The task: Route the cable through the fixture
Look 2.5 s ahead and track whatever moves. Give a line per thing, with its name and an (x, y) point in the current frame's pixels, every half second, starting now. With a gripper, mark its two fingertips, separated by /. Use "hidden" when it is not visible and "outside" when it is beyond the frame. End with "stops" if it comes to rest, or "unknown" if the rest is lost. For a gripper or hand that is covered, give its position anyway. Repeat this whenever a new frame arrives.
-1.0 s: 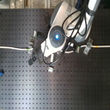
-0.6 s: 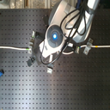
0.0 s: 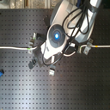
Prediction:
robot's right gripper: (57, 46)/(58, 45) (57, 46)/(58, 45) (58, 44)/(59, 44) (58, 43)/(58, 42) (58, 42)/(58, 42) (58, 42)/(59, 41)

